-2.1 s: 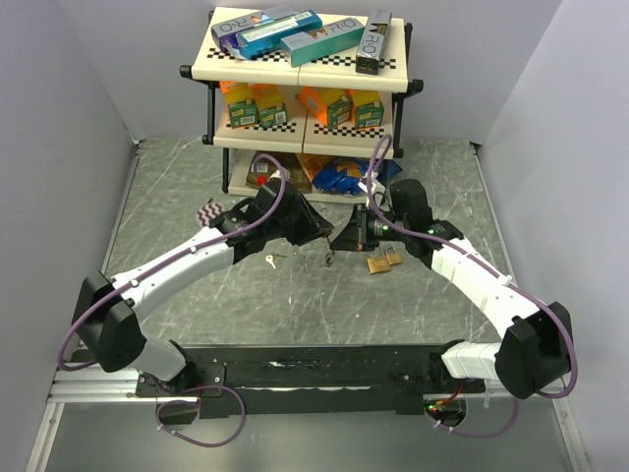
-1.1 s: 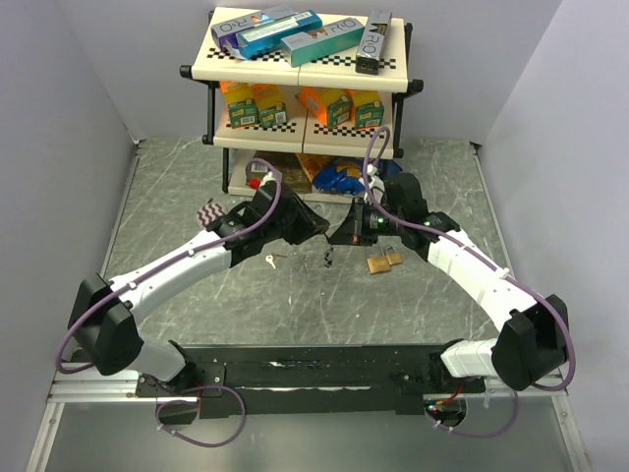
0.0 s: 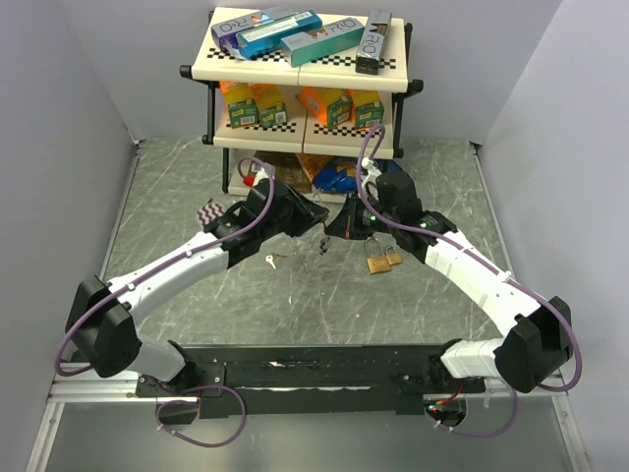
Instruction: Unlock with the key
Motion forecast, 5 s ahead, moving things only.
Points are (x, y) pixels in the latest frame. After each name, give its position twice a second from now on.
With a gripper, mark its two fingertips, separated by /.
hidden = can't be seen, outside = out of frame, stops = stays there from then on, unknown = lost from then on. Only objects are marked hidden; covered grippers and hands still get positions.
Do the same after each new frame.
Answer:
small brass padlock: (320, 208) (320, 206) (320, 201) (322, 196) (323, 193) (319, 193) (315, 196) (289, 210) (260, 235) (250, 265) (243, 285)
key with dark figurine keychain: (324, 241) (327, 237) (327, 232) (328, 227) (330, 221) (329, 219) (325, 223) (298, 233) (267, 257) (252, 291) (242, 315)
robot's left gripper: (322, 217)/(327, 212) (323, 213)/(327, 208) (322, 208)/(327, 203) (325, 206)/(330, 201) (326, 204)/(331, 199) (322, 203)/(326, 199) (321, 202)/(326, 198) (292, 208)/(297, 204) (242, 257)/(249, 254) (237, 300)/(244, 296) (242, 289)/(250, 288)
robot's right gripper: (327, 229)/(327, 229) (329, 223)/(329, 223) (328, 218)/(328, 218) (330, 210)/(330, 210) (330, 207)/(330, 207) (328, 208)/(328, 208) (329, 206)/(329, 206) (337, 196)/(348, 198) (337, 200)/(348, 202) stops

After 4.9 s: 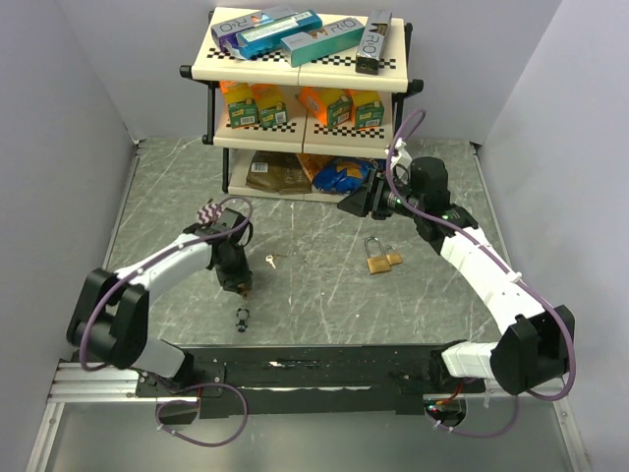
silver keys on a ring: (274, 260) (274, 260) (274, 260) (274, 260) (274, 260) (274, 260) (272, 260) (271, 258) (274, 249) (303, 237) (332, 242)
robot's left gripper: (241, 290)/(249, 288) (241, 291)/(249, 290) (236, 286)/(259, 285) (246, 250)/(277, 249) (263, 234)/(291, 234) (257, 244)/(281, 247) (262, 251)/(274, 253) (265, 255)/(270, 255) (268, 244)/(268, 244) (306, 239)/(306, 239) (328, 235)/(328, 235)
robot's right gripper: (339, 204)/(350, 206) (339, 204)/(350, 205) (339, 205)/(351, 206) (342, 208)/(356, 208) (353, 206)/(368, 206) (357, 208)/(372, 207) (357, 208)/(372, 208) (357, 210)/(372, 210) (356, 211)/(371, 212) (338, 213)/(349, 219) (330, 225)/(341, 230)

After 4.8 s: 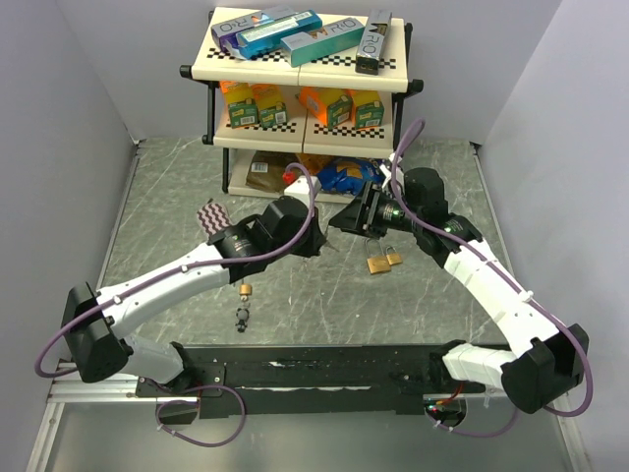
silver keys on a ring: (328, 243) (338, 240) (335, 237) (336, 235) (341, 236) (333, 235) (331, 234) (332, 233) (331, 238) stops
robot's left gripper: (324, 239)/(324, 239) (332, 234)/(332, 234) (329, 231)/(335, 232) (301, 214)/(321, 211) (320, 215)/(337, 208) (327, 219)/(341, 214) (329, 218)/(334, 216) (333, 217)/(334, 217) (331, 218)/(331, 218) stops
robot's right gripper: (330, 221)/(341, 227) (330, 229)/(339, 232) (330, 228)/(330, 228) (332, 226)/(332, 226) (338, 227)/(338, 227) (328, 229)/(328, 229) stops

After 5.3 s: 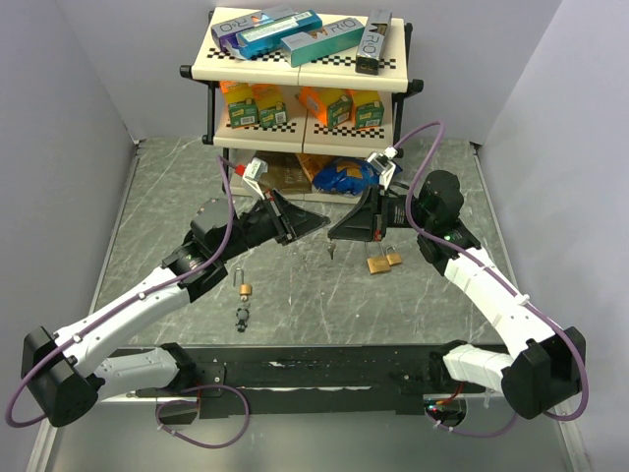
silver keys on a ring: (330, 245) (353, 231) (391, 221) (400, 219) (398, 223) (395, 224) (393, 225) stops
large brass padlock: (376, 258) (376, 258) (376, 258) (376, 258) (376, 258) (374, 260) (344, 258) (325, 253) stops
robot's left gripper: (328, 218)/(328, 218) (322, 214)/(337, 206) (344, 237)/(365, 231) (358, 251)/(372, 251) (359, 252)/(368, 253) (362, 255)/(368, 257) (335, 252)/(337, 253) (310, 244)/(328, 250) (316, 242)/(341, 248) (314, 251)/(339, 258) (312, 256)/(334, 264)
robot's right gripper: (328, 232)/(328, 232) (336, 227)/(336, 227) (397, 214)/(397, 214) (403, 218)/(403, 218) (400, 220)/(400, 220) (398, 221)/(398, 221) stops

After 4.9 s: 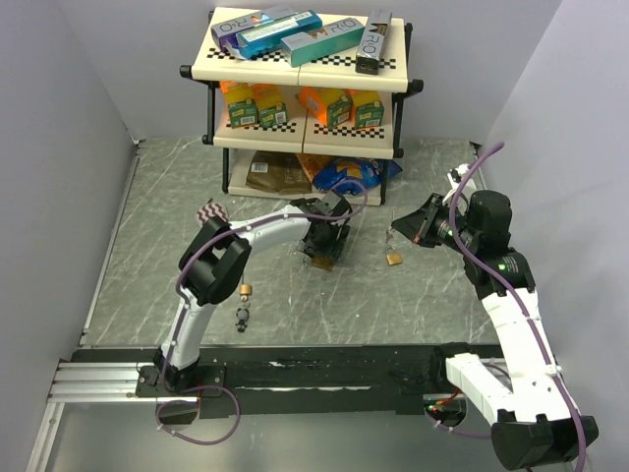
silver keys on a ring: (390, 227) (389, 228) (381, 239) (358, 252) (352, 255) stops
large brass padlock: (324, 256) (327, 257) (337, 253) (346, 225) (347, 227) (347, 234) stops
robot's left gripper: (312, 256)/(334, 263) (317, 259)/(334, 267) (328, 255)/(347, 258) (339, 227)/(357, 220) (339, 242)/(356, 233) stops
robot's right gripper: (394, 223)/(394, 223) (393, 223)/(393, 223) (383, 236)/(383, 236) (356, 253)/(356, 253) (354, 251)/(354, 251) (352, 254)/(352, 254) stops

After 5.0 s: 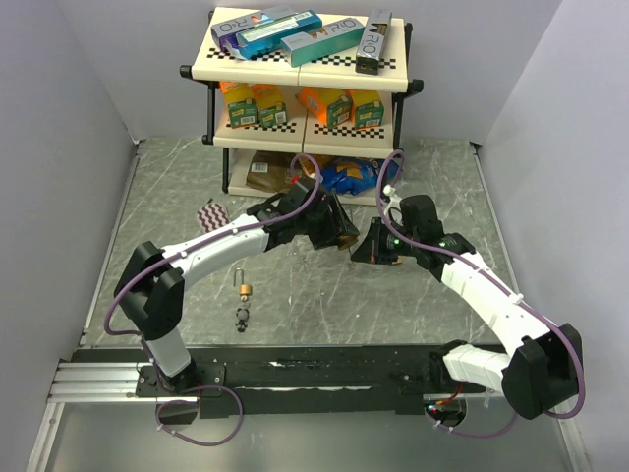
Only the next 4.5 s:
silver keys on a ring: (350, 257) (351, 256) (349, 253) (348, 247) (347, 240) (344, 235) stops
large brass padlock: (346, 233) (347, 233) (345, 230) (344, 223) (344, 217) (341, 210) (336, 208) stops
robot's left gripper: (341, 241)/(357, 233) (341, 241)/(357, 232) (340, 239)/(356, 230) (339, 235)/(354, 226) (341, 230)/(356, 220) (339, 223)/(353, 214) (335, 219)/(349, 212) stops
robot's right gripper: (353, 257)/(353, 257) (354, 255)/(354, 255) (353, 251)/(353, 251) (351, 245)/(351, 245) (351, 232)/(351, 232) (348, 227)/(348, 227) (345, 225)/(345, 225) stops

